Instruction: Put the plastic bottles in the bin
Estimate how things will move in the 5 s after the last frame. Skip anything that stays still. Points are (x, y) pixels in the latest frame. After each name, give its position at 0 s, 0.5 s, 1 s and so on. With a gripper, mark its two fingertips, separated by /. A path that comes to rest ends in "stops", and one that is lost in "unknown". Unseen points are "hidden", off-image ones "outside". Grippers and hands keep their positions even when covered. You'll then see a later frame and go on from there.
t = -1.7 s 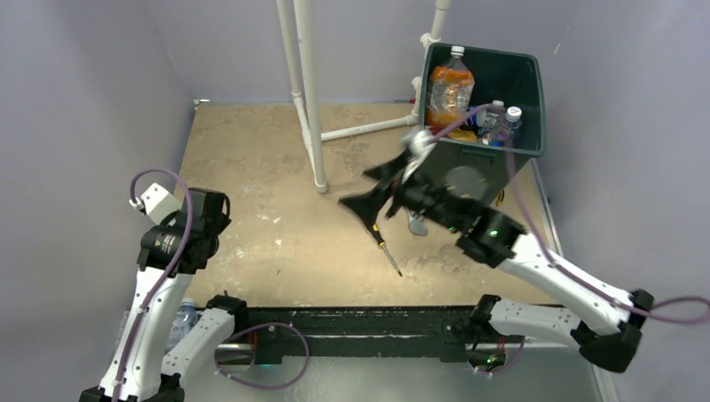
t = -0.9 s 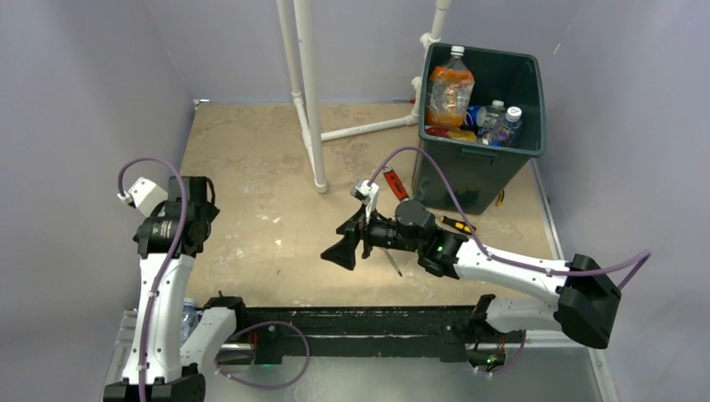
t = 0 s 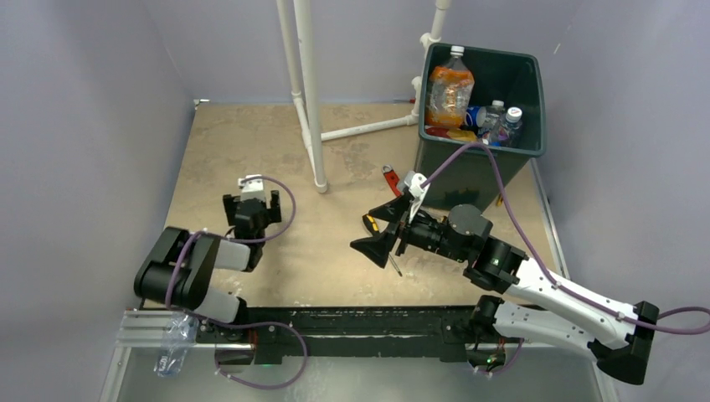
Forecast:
robot's left gripper: (238, 204)/(269, 201) (228, 196)/(260, 190) (226, 195)/(258, 188) (226, 195)/(258, 188) (226, 195)/(258, 188) (209, 148)/(248, 149) (144, 243)/(187, 248) (142, 288)/(178, 300) (146, 248)/(188, 259) (157, 239)/(199, 242) (116, 304)/(157, 296)
robot's right gripper: (351, 242)/(368, 212) (351, 238)/(370, 210) (351, 220)/(374, 196) (353, 201)/(380, 181) (352, 196)/(383, 183) (370, 193)/(400, 180) (370, 213)/(398, 195) (365, 217)/(391, 196) (359, 218)/(385, 196) stops

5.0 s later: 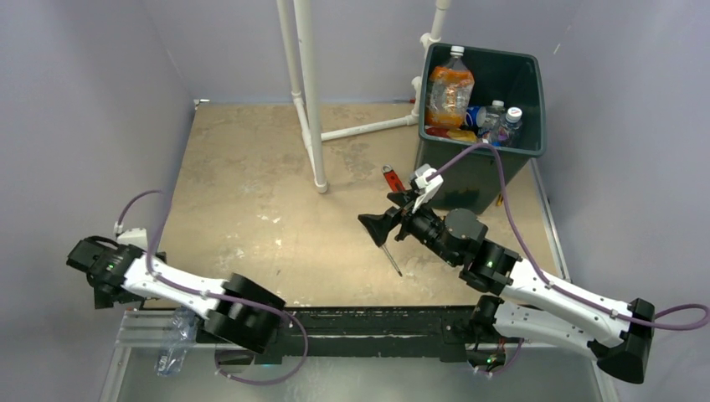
clear plastic bottle with white cap: (176, 338) (176, 338) (160, 318) (143, 298) (136, 245) (148, 136) (162, 90) (190, 111) (192, 117) (231, 110) (436, 29)
robot's left gripper: (116, 303)/(157, 296) (155, 301)/(191, 310) (170, 316)/(197, 324) (180, 323)/(188, 325) (126, 227)/(139, 233) (126, 102)/(141, 106) (155, 73)/(164, 83) (182, 94)/(192, 106) (187, 101)/(196, 112) (183, 101)/(210, 129) (176, 128)/(187, 132)
robot's right gripper: (359, 215)/(386, 194) (354, 216)/(381, 195) (356, 215)/(383, 195) (356, 216)/(383, 195) (354, 219)/(380, 196) (348, 217)/(369, 188) (304, 179)/(324, 140) (235, 172)/(256, 118) (189, 166)/(213, 117) (218, 148)/(226, 134) (426, 53)/(441, 50)

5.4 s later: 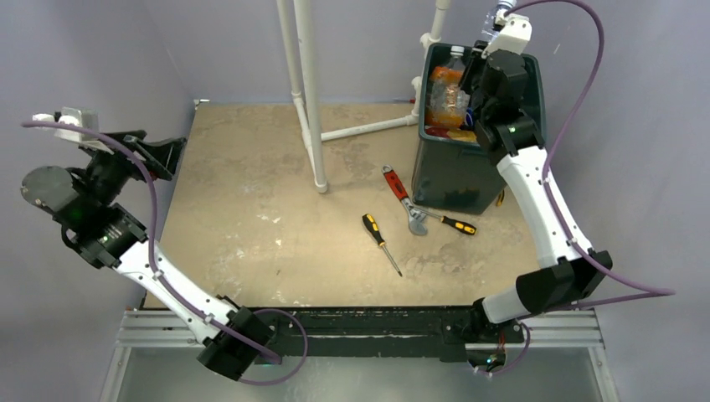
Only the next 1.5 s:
clear plastic bottle with white cap: (495, 24) (495, 51) (491, 76) (487, 101)
robot's left gripper: (146, 131)/(182, 137) (158, 193)/(190, 189) (162, 209)/(195, 204) (150, 199)/(185, 189)
robot's right gripper: (472, 61)/(484, 63) (469, 74)/(486, 78) (459, 87)/(494, 97) (461, 102)/(495, 107)

